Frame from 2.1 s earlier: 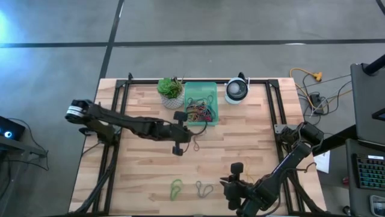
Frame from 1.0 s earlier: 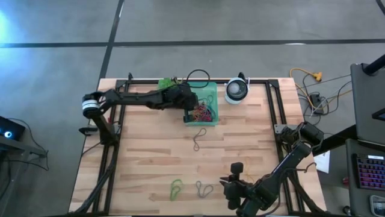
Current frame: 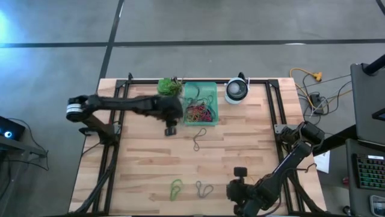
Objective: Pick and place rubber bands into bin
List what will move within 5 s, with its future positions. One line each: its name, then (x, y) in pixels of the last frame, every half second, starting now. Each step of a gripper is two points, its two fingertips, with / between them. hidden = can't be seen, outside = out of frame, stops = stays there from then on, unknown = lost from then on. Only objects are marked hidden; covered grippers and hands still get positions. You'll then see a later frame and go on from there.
yellow rubber band: (248, 173) hidden hidden hidden hidden hidden hidden hidden hidden hidden (217, 165)
robot's left gripper: (178, 117)/(179, 120) (170, 144)/(169, 147) stops
robot's right gripper: (227, 189)/(227, 186) (237, 172)/(239, 170) (240, 174)/(244, 170) (245, 176)/(250, 172) (247, 179)/(252, 175) (247, 178)/(252, 175) (245, 179)/(249, 176) (238, 180)/(240, 178) (238, 180)/(238, 180) (221, 177)/(221, 177) (216, 163)/(216, 163)

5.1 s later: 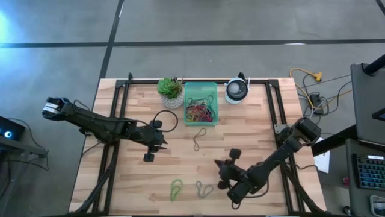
yellow rubber band: (217, 165) (212, 152) (209, 126) (203, 116) (197, 112) stops
robot's left gripper: (167, 144)/(167, 148) (167, 144)/(167, 148) (168, 144)/(167, 148) (169, 145)/(169, 149) (170, 146)/(169, 149) (170, 146)/(170, 150) (173, 166)/(172, 170) (180, 174)/(179, 178) (182, 180)/(180, 183) (183, 182)/(181, 185) (182, 183)/(182, 184)
robot's right gripper: (215, 160)/(215, 160) (213, 149)/(213, 149) (211, 125)/(211, 125) (203, 112)/(203, 112) (201, 107)/(201, 107) (199, 110)/(201, 107) (198, 137)/(199, 130) (204, 162)/(204, 156) (209, 168)/(209, 163) stops

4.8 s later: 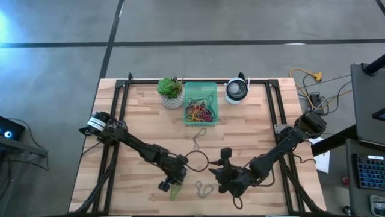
light green rubber band: (176, 188) (178, 188) (188, 163) (195, 138) (199, 123) (202, 108) stops
robot's left gripper: (183, 182)/(181, 185) (184, 183)/(184, 183) (192, 161)/(192, 161) (197, 118)/(197, 118) (199, 101)/(199, 101) (200, 102)/(200, 102) (200, 101)/(200, 101) (200, 101)/(201, 102) (199, 101)/(200, 104) (199, 103)/(199, 106) (196, 112)/(196, 115)

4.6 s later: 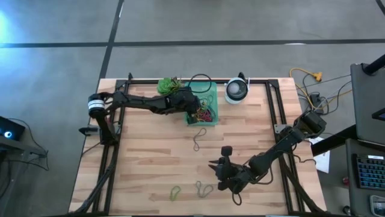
gray rubber band: (204, 190) (204, 190) (204, 190) (204, 190) (204, 190) (204, 190) (204, 189) (198, 177) (199, 146) (195, 125) hidden
robot's left gripper: (199, 103)/(199, 105) (191, 123)/(190, 125) (161, 164)/(159, 167) (157, 169)/(155, 172) (163, 173)/(161, 175) stops
robot's right gripper: (209, 164)/(209, 161) (208, 161)/(209, 159) (206, 174)/(206, 171) (211, 187)/(210, 185) (208, 188)/(208, 185) (208, 186)/(208, 184) (208, 182)/(208, 182) (205, 169)/(205, 169) (199, 144)/(199, 144) (194, 111)/(194, 111) (198, 93)/(198, 93)

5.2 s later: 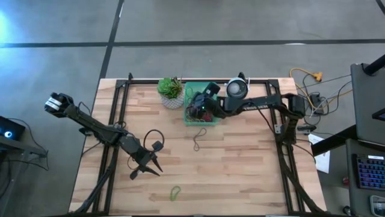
robot's left gripper: (162, 172)/(160, 175) (163, 173)/(160, 175) (167, 177)/(166, 180) (176, 185)/(174, 187) (179, 184)/(178, 186) (177, 185)/(176, 188) (178, 186)/(177, 189) (179, 185)/(178, 188) (178, 186)/(176, 189) (177, 186)/(176, 188) (178, 185)/(178, 185)
robot's right gripper: (198, 95)/(198, 95) (199, 102)/(201, 98) (200, 124)/(201, 119) (209, 160)/(209, 154) (221, 172)/(222, 167) stops

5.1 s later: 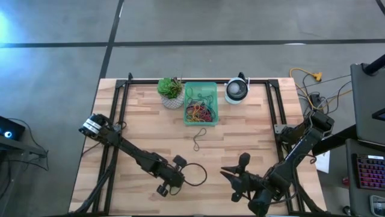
green rubber band: (177, 189) (185, 157) (192, 125) (200, 110) stops
robot's left gripper: (180, 182)/(180, 182) (189, 155)/(189, 155) (189, 119)/(189, 119) (201, 105)/(201, 105) (205, 104)/(205, 104) (204, 102)/(205, 105) (194, 127)/(193, 131) (193, 140)/(192, 144) stops

